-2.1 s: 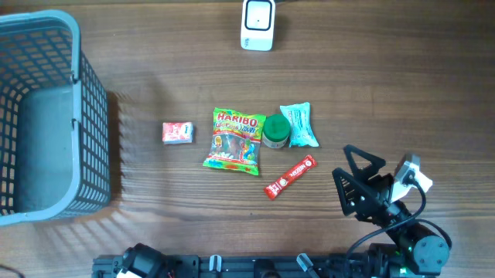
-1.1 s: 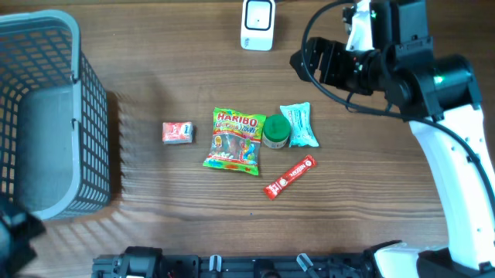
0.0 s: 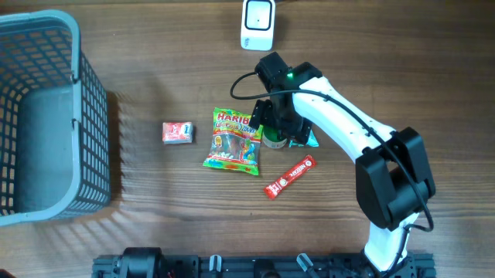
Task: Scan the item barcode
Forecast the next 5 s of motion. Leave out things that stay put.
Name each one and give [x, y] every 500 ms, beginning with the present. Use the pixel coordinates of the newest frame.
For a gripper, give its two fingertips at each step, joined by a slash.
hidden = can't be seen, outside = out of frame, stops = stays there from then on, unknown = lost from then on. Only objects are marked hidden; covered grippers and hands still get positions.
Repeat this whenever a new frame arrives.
green-lidded jar: [275, 131] [273, 128] [269, 129] [264, 133] [261, 135] [262, 134] [260, 120] [258, 103] hidden hidden hidden
robot's left gripper: outside outside outside/[10, 251] outside/[80, 222] [40, 202]/[106, 192] [26, 206]/[91, 189] [90, 156]/[135, 144] [118, 151]/[162, 148] [136, 176]/[177, 178] [139, 190]/[178, 192] [139, 190]/[178, 192]
robot's right gripper: [259, 128]/[293, 140] [260, 129]/[285, 136] [267, 137]/[290, 140] [246, 133]/[270, 144] [244, 135]/[268, 146] [245, 134]/[269, 144] [246, 134]/[270, 145] [241, 103]/[262, 113] [254, 5]/[278, 11] outside outside

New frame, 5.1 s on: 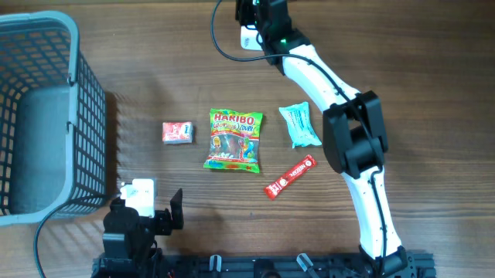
teal packet: [300, 125] [300, 125] [300, 125] [300, 125] [301, 127] [301, 128] [289, 126] [223, 105] [204, 85] [209, 80] hidden
robot's right gripper: outside [431, 6]/[457, 16] [476, 86]/outside outside [288, 107]/[324, 101] [285, 127]/[309, 118] [306, 135]/[308, 135] [225, 108]/[225, 107] [198, 82]/[197, 81] [213, 80]/[214, 80] outside

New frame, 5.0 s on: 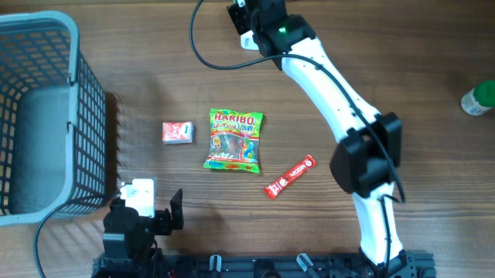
green Haribo candy bag: [234, 141] [234, 141] [234, 141] [234, 141] [234, 141] [236, 132] [239, 119] [242, 105] [263, 99] [292, 103] [286, 13]
robot's right gripper: outside [247, 11]/[248, 10] [355, 33]/[357, 33] [441, 73]/[467, 82] [301, 63]/[337, 72] [217, 146]/[252, 138] [217, 140]/[240, 136] [225, 119]/[227, 119] [229, 96]/[229, 95] [291, 101]/[293, 101] outside

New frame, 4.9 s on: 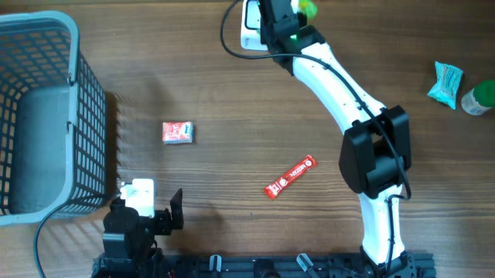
teal packet: [445, 85] [445, 85] [445, 85] [449, 89] [455, 95] hidden hidden [456, 96] stops
green Haribo candy bag: [288, 14] [279, 11] [304, 4] [399, 32] [452, 72] stops
red Nescafe stick sachet: [290, 177] [290, 177] [290, 177] [290, 177] [290, 177] [290, 177] [290, 177] [290, 177] [290, 177] [288, 177] [271, 165]
robot's right gripper: [282, 16]/[284, 15] outside outside [436, 38]/[437, 38] [438, 59]/[474, 69] [331, 47]/[369, 66] [302, 89]/[348, 101] [293, 146]/[318, 162] [286, 158]/[307, 176] [288, 177]/[290, 180] [250, 152]/[250, 152]

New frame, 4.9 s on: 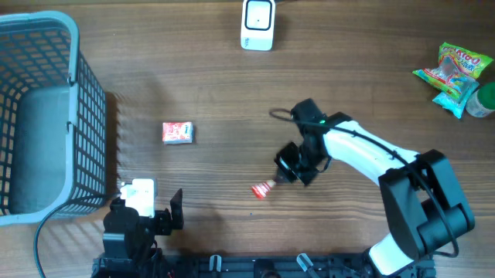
red Nescafe stick sachet: [280, 178] [236, 114] [230, 120] [241, 98] [261, 23] [297, 25] [420, 70] [490, 113] [492, 148] hidden [493, 148]
robot's right gripper: [271, 177]/[271, 177] [235, 120]/[235, 119] [226, 132]/[226, 132] [241, 98]/[241, 98] outside [284, 18]/[285, 18] [434, 68]/[434, 68] outside outside [382, 25]/[417, 50] [187, 100]/[220, 96]

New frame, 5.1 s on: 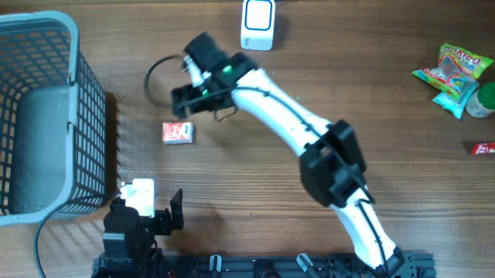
small pink tissue pack: [178, 133] [178, 133] [178, 133] [220, 120] [244, 112] [246, 113] [252, 119] [258, 118] [267, 115] [270, 116] [275, 121]
robot's right gripper: [172, 114]/[205, 105] [182, 141]/[193, 112] [180, 148]/[186, 119] [219, 133]/[227, 121] [229, 99]/[267, 99] [231, 99]/[258, 121] [243, 113]/[270, 125] [252, 121]/[271, 120] [254, 105]/[281, 92] [249, 98]/[249, 98] [259, 121]/[260, 121]

